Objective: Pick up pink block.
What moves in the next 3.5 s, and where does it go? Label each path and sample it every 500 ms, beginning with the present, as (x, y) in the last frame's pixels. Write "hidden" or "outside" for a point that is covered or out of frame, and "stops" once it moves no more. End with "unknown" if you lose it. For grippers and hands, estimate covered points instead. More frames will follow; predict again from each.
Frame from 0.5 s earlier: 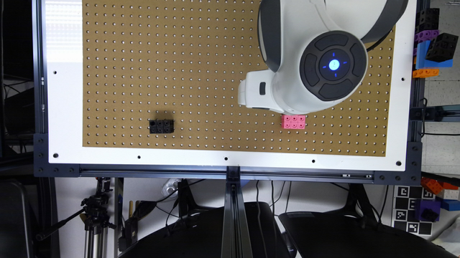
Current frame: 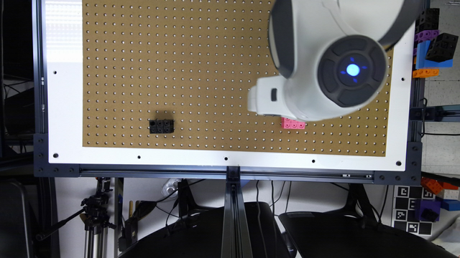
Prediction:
gripper: (285, 107) (297, 129) (295, 126) (294, 126) stops

